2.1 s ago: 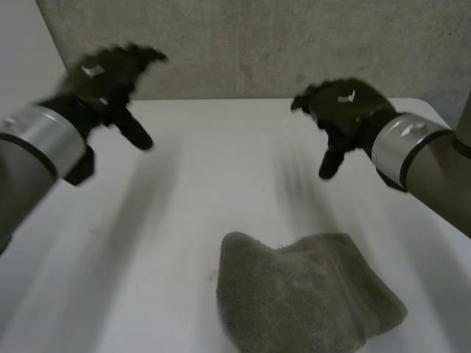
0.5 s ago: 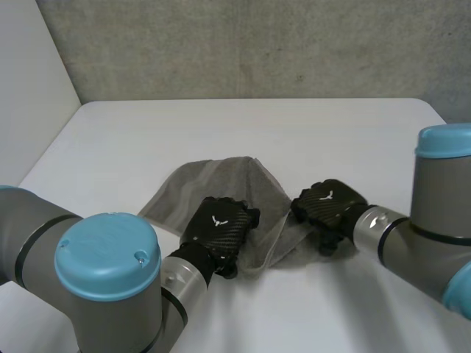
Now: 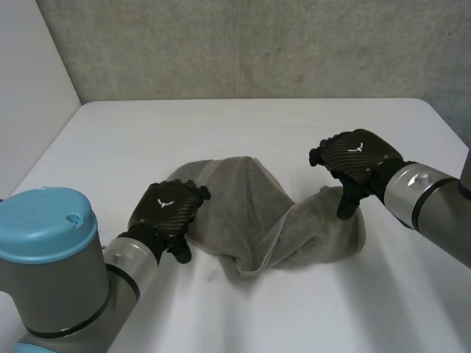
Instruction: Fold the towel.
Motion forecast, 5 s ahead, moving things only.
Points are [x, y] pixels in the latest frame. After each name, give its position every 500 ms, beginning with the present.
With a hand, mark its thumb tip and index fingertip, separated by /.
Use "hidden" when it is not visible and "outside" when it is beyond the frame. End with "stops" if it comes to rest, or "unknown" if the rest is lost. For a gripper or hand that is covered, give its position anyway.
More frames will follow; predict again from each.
gray towel: [252, 218] [255, 218] [268, 185] [279, 171] [287, 177] [296, 184] [252, 180] [235, 116] [216, 199] [234, 195] [234, 195]
left hand: [185, 259]/[207, 196] [176, 269]/[198, 201] [202, 246]/[220, 182] [222, 252]/[240, 189] [212, 238]/[226, 191] [191, 203]/[197, 185] [163, 156]/[172, 136] [138, 118]/[152, 94] [201, 230]/[217, 204] [137, 232]/[166, 183] [108, 249]/[137, 197]
right hand: [344, 215]/[313, 161] [322, 225]/[301, 196] [326, 129]/[316, 114] [334, 98]/[325, 82] [342, 108]/[333, 93] [355, 122]/[344, 109] [335, 138]/[321, 115] [333, 107]/[312, 71] [333, 202]/[314, 176] [364, 179]/[356, 163] [366, 179]/[359, 163]

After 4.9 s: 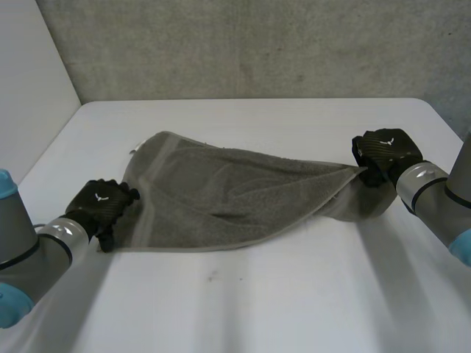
gray towel: [234, 195] [234, 195] [239, 191] [258, 183] [254, 198] [245, 122] [242, 137] [245, 185] [245, 186] [245, 186] [249, 178]
left hand: [107, 248]/[136, 196] [111, 253]/[139, 202] [116, 218]/[132, 196] [77, 178]/[96, 149] [97, 156]/[109, 134] [97, 128]/[106, 105] [104, 165]/[115, 141] [110, 198]/[121, 174] [107, 196]/[118, 174] [107, 198]/[118, 174] [91, 179]/[103, 155]
right hand: [366, 179]/[359, 163] [365, 182]/[358, 165] [365, 184]/[357, 168] [385, 168]/[376, 151] [389, 162]/[376, 143] [389, 127]/[374, 101] [375, 164]/[358, 136] [374, 201]/[359, 176] [374, 220]/[359, 190] [372, 222]/[358, 194] [388, 175]/[378, 157]

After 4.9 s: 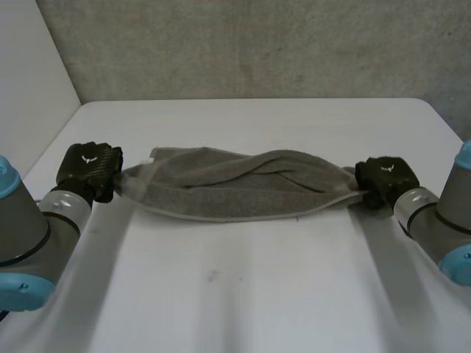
gray towel: [245, 185] [256, 165] [246, 192] [234, 180] [231, 183] [248, 210] [238, 200] [240, 200] [241, 200] [253, 201] [287, 202]
left hand: [107, 199]/[119, 176] [57, 135]/[69, 107] [92, 159]/[102, 141] [101, 181]/[109, 161] [96, 225]/[107, 205] [82, 227]/[100, 202] [106, 187]/[116, 169] [104, 192]/[121, 146] [105, 201]/[126, 137] [109, 210]/[130, 147] [107, 212]/[128, 148]
right hand: [370, 202]/[361, 184] [425, 113]/[415, 97] [391, 150]/[375, 131] [365, 173]/[346, 147] [373, 218]/[349, 189] [401, 205]/[376, 178] [354, 173]/[340, 150] [369, 192]/[351, 151] [383, 210]/[364, 167] [371, 199]/[354, 171] [323, 142]/[300, 111]

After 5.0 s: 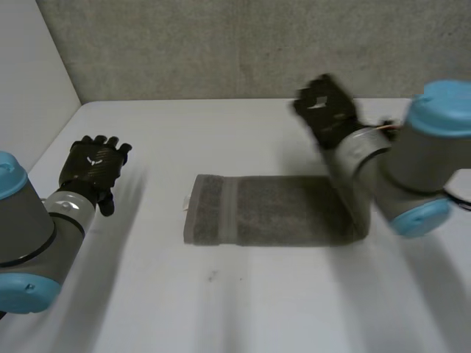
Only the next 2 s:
gray towel: [288, 202] [261, 206] [259, 207] [238, 210] [233, 213]
left hand: [107, 212]/[128, 148] [141, 216]/[163, 152] [207, 219]/[227, 158] [161, 238]/[181, 166] [156, 199]/[169, 122]
right hand: [321, 140]/[298, 109] [258, 214]/[236, 183] [333, 243]/[318, 198] [258, 176]/[238, 143] [234, 197]/[208, 131]

